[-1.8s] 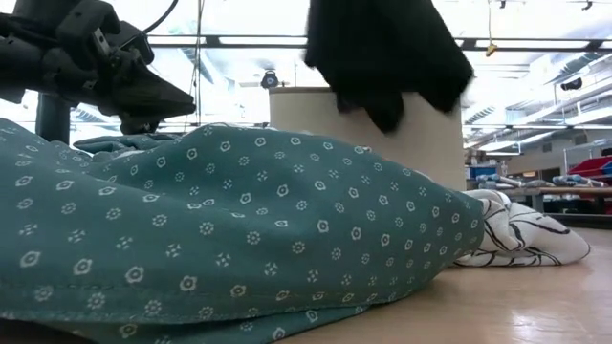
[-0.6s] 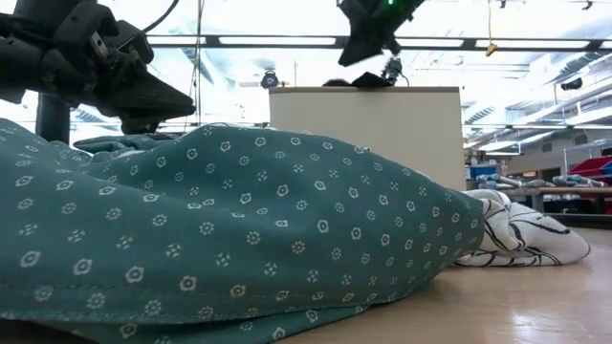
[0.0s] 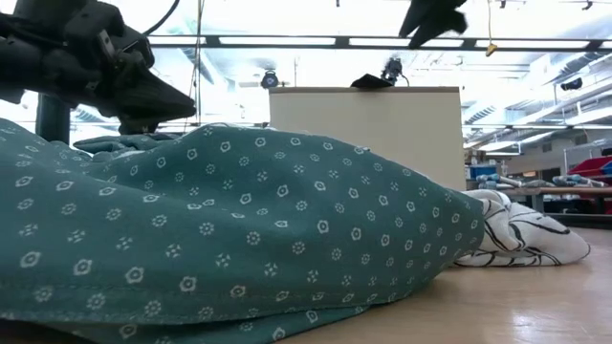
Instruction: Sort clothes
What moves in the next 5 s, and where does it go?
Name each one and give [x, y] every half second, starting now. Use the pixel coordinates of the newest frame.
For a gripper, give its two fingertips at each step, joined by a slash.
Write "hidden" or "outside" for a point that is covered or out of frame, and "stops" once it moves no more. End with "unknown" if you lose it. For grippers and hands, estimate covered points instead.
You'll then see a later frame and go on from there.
robot's left gripper: [195, 110]/[194, 104] [193, 148]/[195, 144] [123, 145]/[127, 144] [98, 179]/[103, 179] [91, 188]/[96, 190] [93, 188]/[98, 190] [113, 187]/[118, 189] [76, 196]/[81, 198] [71, 209]/[71, 209] [155, 129]/[155, 129] [233, 21]/[233, 21]
robot's right gripper: [403, 36]/[411, 48] [425, 58]/[430, 74] [405, 71]/[409, 92] [402, 66]/[406, 87] stops

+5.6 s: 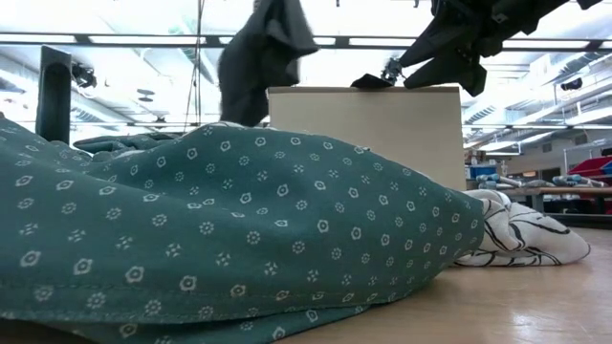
dark gray garment: [262, 59] [340, 40] hidden hidden hidden hidden hidden hidden hidden hidden hidden
white garment with black lines: [449, 216] [449, 216] [449, 216] [449, 216] [449, 216] [449, 216] [449, 216] [449, 216] [449, 216] [451, 216] [406, 185]
robot's left gripper: outside outside [347, 63]/[347, 63] [353, 179]/[356, 178] [354, 134]/[360, 127] [314, 23]/[317, 16] outside [167, 54]/[166, 44] [161, 97]/[159, 88] [158, 124]/[157, 116] [157, 130]/[156, 122]
robot's right gripper: [402, 65]/[405, 84] [402, 65]/[405, 84] [403, 67]/[406, 86] [403, 68]/[406, 86] [404, 68]/[407, 87] [408, 75]/[411, 92] [404, 60]/[405, 79] [375, 65]/[373, 85] [372, 110]/[365, 129] [384, 203]/[380, 206] [369, 96]/[369, 97]

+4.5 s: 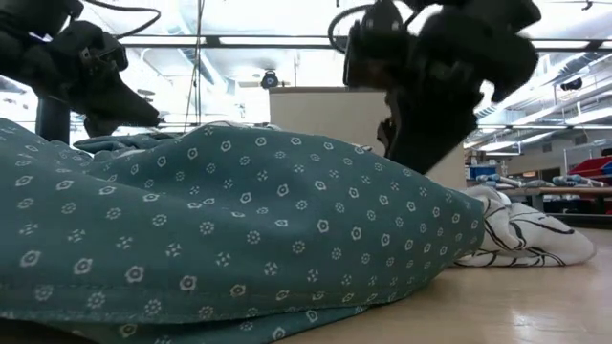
white garment with black lines: [451, 216] [406, 185] [337, 117] [320, 82] [362, 49] [371, 46] hidden hidden hidden hidden hidden
robot's left gripper: [158, 124]/[157, 116] [157, 130]/[156, 122] [161, 121]/[161, 112] [162, 121]/[159, 116] [161, 121]/[158, 115] [159, 119]/[156, 113] [159, 119]/[156, 113] [157, 117]/[152, 110] [156, 118]/[151, 110] [156, 116]/[150, 109] [165, 93]/[160, 85]
robot's right gripper: [384, 203]/[380, 206] [369, 96]/[369, 97] outside outside outside outside [325, 21]/[325, 21] [315, 138]/[321, 140] [311, 146]/[324, 152] [346, 34]/[356, 46] outside

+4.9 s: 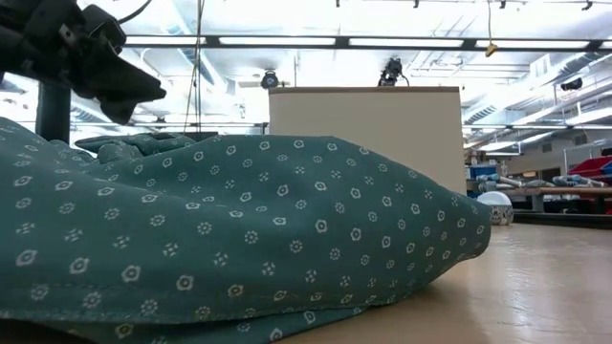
white sock: hidden hidden hidden hidden hidden hidden [236, 78] [298, 28] [337, 55] hidden hidden
robot's left gripper: [165, 94]/[160, 86] [165, 94]/[160, 86] [171, 136]/[170, 129] [176, 182]/[179, 180] [189, 212]/[191, 213] [204, 187]/[204, 187] [253, 37]/[253, 37] outside [344, 63]/[344, 63] [335, 146]/[339, 145] [316, 106]/[321, 102]
robot's right gripper: outside [386, 8]/[390, 20] [390, 121]/[393, 133] [384, 153]/[388, 162] [377, 142]/[380, 153] [377, 143]/[380, 154] [377, 144]/[380, 154] [376, 141]/[378, 152] [377, 141]/[379, 152] [379, 144]/[380, 155] [381, 148]/[382, 159]

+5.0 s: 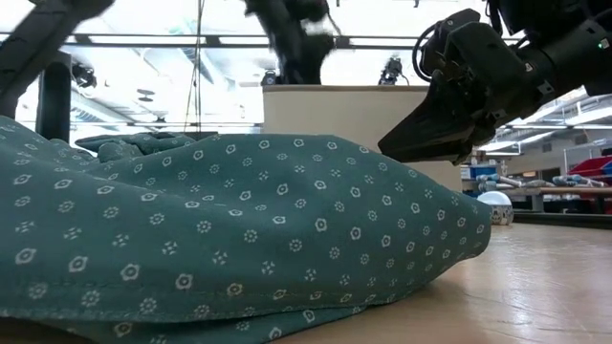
black garment with gray band: hidden hidden hidden hidden hidden hidden hidden hidden hidden [152, 71] [264, 50]
robot's left gripper: [316, 106]/[321, 102] outside [199, 5]/outside [64, 110]/[69, 101] outside outside outside outside [115, 14]/[116, 14] outside outside

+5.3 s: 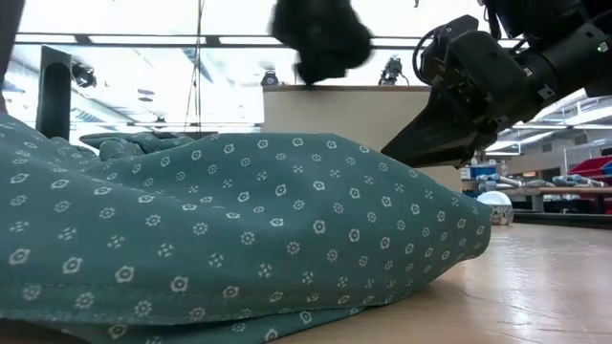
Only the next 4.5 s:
black garment with gray band: [321, 32] [348, 55] hidden hidden hidden hidden hidden hidden hidden hidden
robot's left gripper: outside outside [377, 102]/[378, 101] [357, 160]/[363, 158] [355, 79]/[360, 73] outside outside outside [157, 45]/[146, 30] [155, 61]/[146, 44]
robot's right gripper: [383, 156]/[385, 165] [386, 161]/[387, 170] [386, 160]/[387, 169] [386, 161]/[388, 170] [385, 160]/[387, 169] [385, 154]/[385, 165] [386, 153]/[386, 164] [358, 98]/[358, 117] [304, 48]/[308, 64] [321, 162]/[323, 168]

